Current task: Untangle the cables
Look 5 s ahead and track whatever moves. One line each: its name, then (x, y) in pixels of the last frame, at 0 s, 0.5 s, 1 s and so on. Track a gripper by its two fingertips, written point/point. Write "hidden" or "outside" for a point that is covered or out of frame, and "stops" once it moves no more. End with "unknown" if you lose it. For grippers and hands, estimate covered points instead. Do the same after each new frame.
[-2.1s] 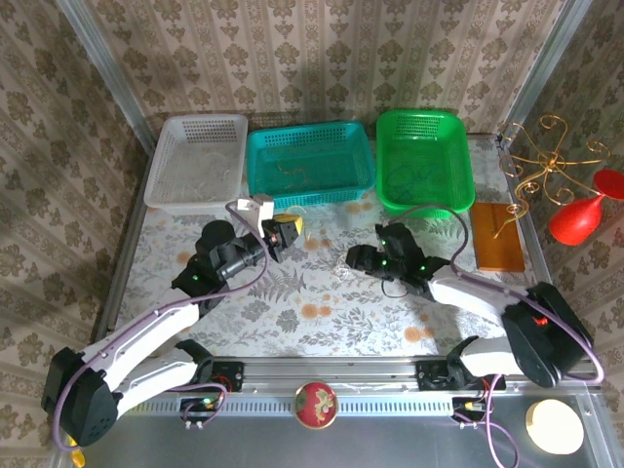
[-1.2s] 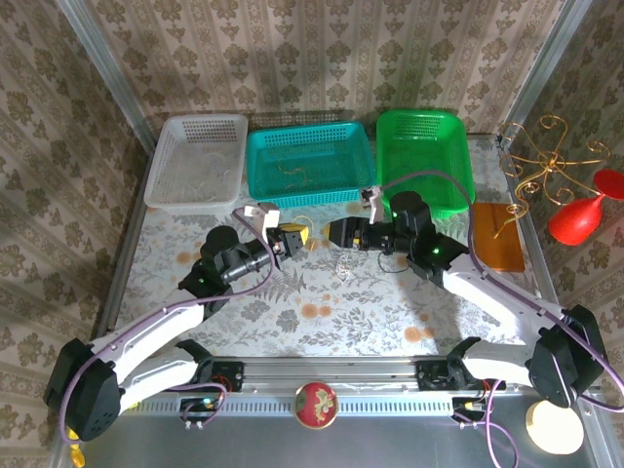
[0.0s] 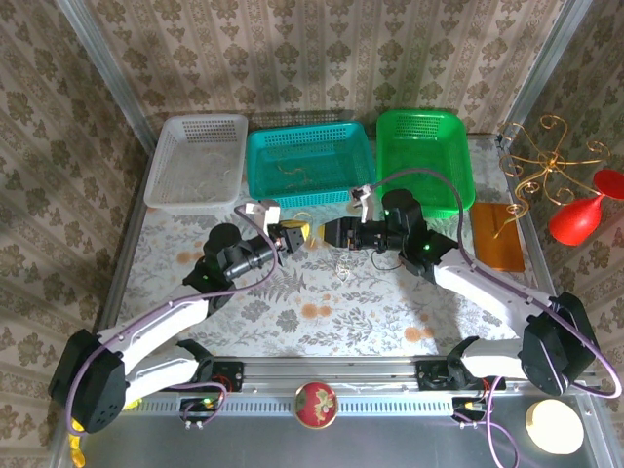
thin yellow cable: (307, 225) (309, 206) (285, 156) (289, 163) (292, 171) (296, 178) stops
thin white cable: (343, 267) (343, 267) (343, 267) (345, 266) (347, 265) (349, 263) (341, 252) stops
robot's left gripper: (308, 225)/(308, 225) (306, 205)/(306, 205) (279, 154)/(280, 154) (268, 163)/(293, 159) (273, 182)/(301, 183) (270, 231)/(298, 233) (285, 246)/(307, 249) (301, 240)/(315, 241) (312, 241)/(325, 241) (313, 238)/(328, 239) (319, 239)/(329, 239)
robot's right gripper: (319, 231)/(328, 231) (322, 228)/(323, 228) (338, 243)/(349, 244) (349, 256)/(364, 258) (339, 257)/(351, 258) (341, 253)/(342, 253) (333, 233)/(334, 233) stops

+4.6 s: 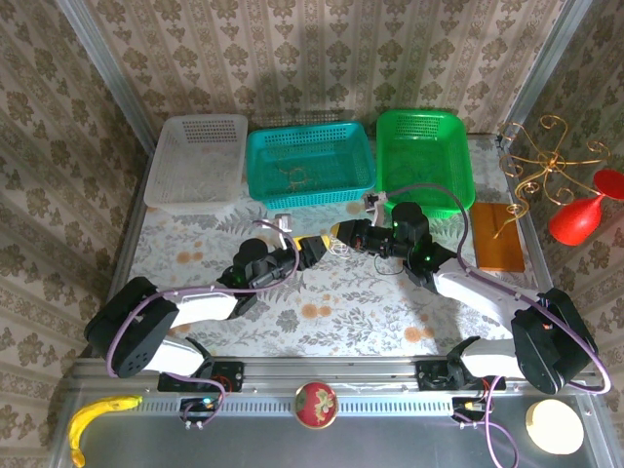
thin white cable: (339, 248) (340, 248) (341, 248) (340, 243) (384, 261) (377, 262) (359, 258) (342, 254) (338, 259) (335, 264) (325, 255)
robot's left gripper: (315, 237)/(328, 238) (320, 238)/(330, 238) (327, 238)/(333, 238) (327, 237)/(327, 237) (260, 219)/(260, 219) (253, 220)/(259, 220) (299, 246)/(313, 251) (320, 241)/(332, 250) (323, 238)/(335, 247) (335, 242)/(335, 242) (322, 236)/(322, 236)
robot's right gripper: (332, 230)/(332, 230) (332, 229)/(333, 229) (333, 229)/(333, 229) (345, 225)/(346, 225) (384, 239)/(385, 239) (380, 245)/(381, 245) (352, 227)/(353, 227) (341, 233)/(341, 233) (334, 237)/(334, 237) (331, 237)/(332, 237) (334, 229)/(344, 231)

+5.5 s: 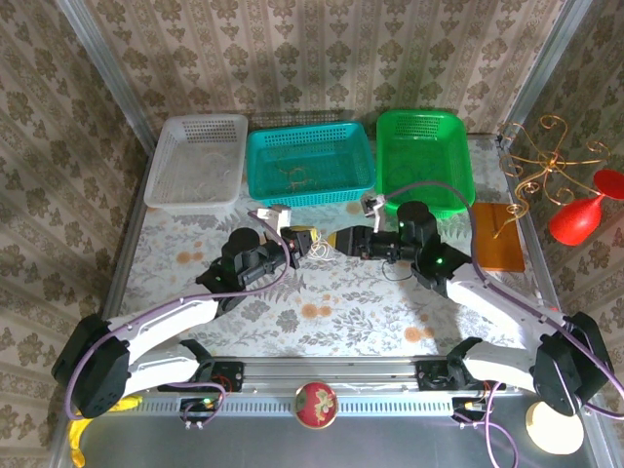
thin white cable: (319, 249) (313, 244) (312, 243) (313, 246) (309, 245) (307, 245) (307, 237) (304, 233) stops
robot's left gripper: (314, 229)/(314, 229) (309, 226)/(309, 226) (305, 226)/(305, 226) (310, 226)/(310, 226) (306, 225)/(306, 225) (298, 228)/(298, 228) (301, 222)/(301, 222) stops
robot's right gripper: (329, 240)/(336, 241) (323, 249)/(334, 247) (329, 262)/(343, 254) (320, 252)/(333, 243) (332, 242)/(333, 242) (333, 242)/(346, 235) (318, 251)/(329, 241) (312, 237)/(317, 231) (327, 226)/(328, 225) (311, 256)/(320, 248) (303, 246)/(314, 240)

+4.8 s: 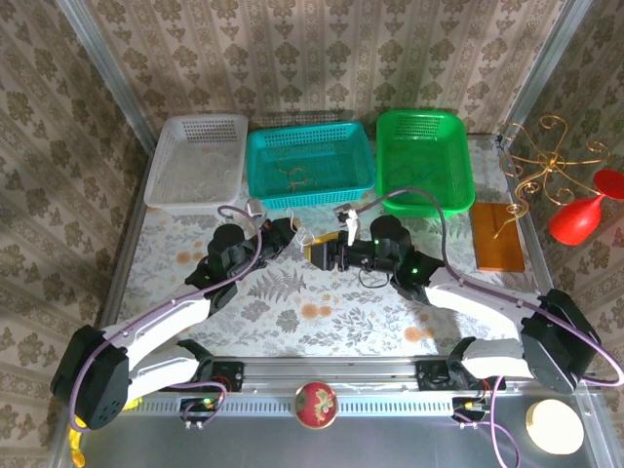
thin white cable: (302, 234) (302, 230) (298, 223) (293, 216) (285, 208) (218, 167) (179, 143) (186, 145) (195, 148) (205, 169) (208, 169)
robot's left gripper: (299, 222)/(299, 222) (302, 223)/(302, 223) (289, 213)/(289, 213) (244, 192)/(244, 191) (202, 185)/(202, 185) (190, 142)/(190, 141) (142, 74)/(142, 74) (146, 81)/(146, 80) (161, 103)/(161, 103) (177, 137)/(204, 123) (176, 182)/(209, 172)
robot's right gripper: (305, 249)/(316, 242) (301, 238)/(312, 233) (316, 252)/(317, 251) (363, 251)/(364, 251) (402, 244)/(402, 244) (375, 241)/(386, 243) (373, 232)/(388, 234) (373, 229)/(391, 229) (376, 237)/(395, 237) (379, 240)/(398, 239) (383, 239)/(410, 239)

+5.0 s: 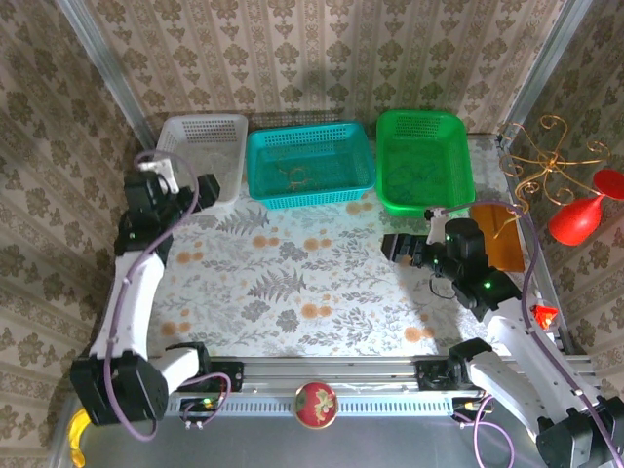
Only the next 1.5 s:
robot's left gripper: (177, 189)/(211, 179) (178, 219)/(213, 212) (184, 228)/(218, 225) (188, 225)/(221, 224)
robot's right gripper: (385, 237)/(415, 238) (413, 227)/(449, 233) (412, 227)/(448, 226) (419, 223)/(452, 223)

